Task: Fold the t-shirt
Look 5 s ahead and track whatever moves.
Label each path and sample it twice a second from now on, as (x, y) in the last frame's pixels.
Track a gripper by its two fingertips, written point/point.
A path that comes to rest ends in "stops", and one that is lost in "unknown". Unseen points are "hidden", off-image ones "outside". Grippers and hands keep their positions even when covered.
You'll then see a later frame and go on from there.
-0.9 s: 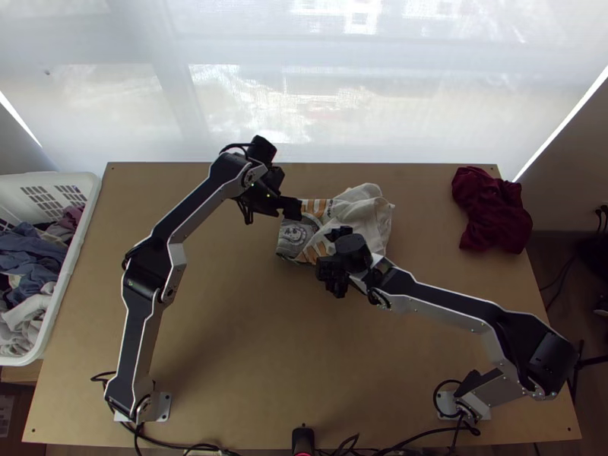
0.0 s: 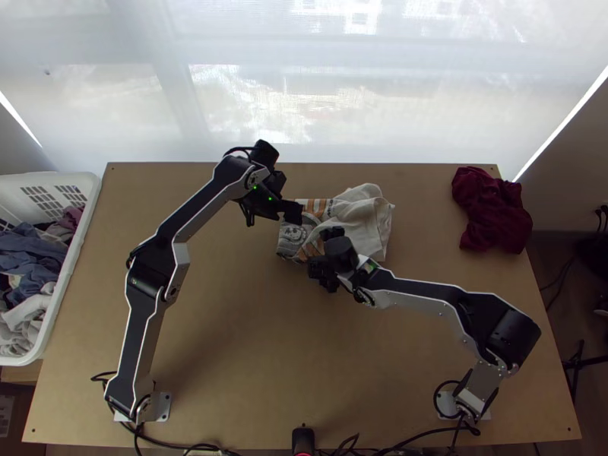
white printed t-shirt: (338, 226) (341, 224) (385, 205) (441, 187) (534, 182) (571, 207) (546, 209) (522, 212) (497, 214) stops
robot's left gripper: (278, 220)/(303, 225) (273, 214)/(298, 220) (236, 196)/(264, 199) (199, 199)/(228, 200) (178, 212)/(208, 212) (172, 223)/(202, 222) (155, 223)/(185, 221) (145, 226)/(176, 223) (147, 232)/(178, 228) (144, 249)/(175, 245) (138, 266)/(170, 262)
robot's right gripper: (319, 262)/(321, 232) (329, 243)/(329, 240) (361, 193)/(363, 189) (458, 149)/(462, 146) (566, 149)/(571, 147) (586, 177)/(591, 175) (494, 181)/(498, 180) (469, 204)/(477, 200) (469, 210)/(505, 197) (471, 206)/(504, 195) (472, 220)/(504, 209)

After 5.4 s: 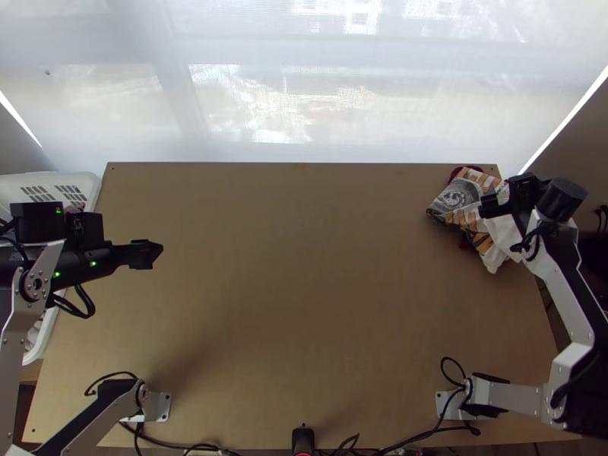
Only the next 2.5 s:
robot's left gripper: (130, 250)/(164, 248) (102, 248)/(141, 251) (97, 269)/(141, 277) (116, 287)/(154, 291) (119, 291)/(157, 296) (123, 293)/(160, 299)
robot's right gripper: (489, 180)/(530, 168) (460, 217)/(510, 204) (436, 268)/(480, 253) (417, 286)/(455, 269) (414, 294)/(450, 276) (445, 284)/(485, 277)

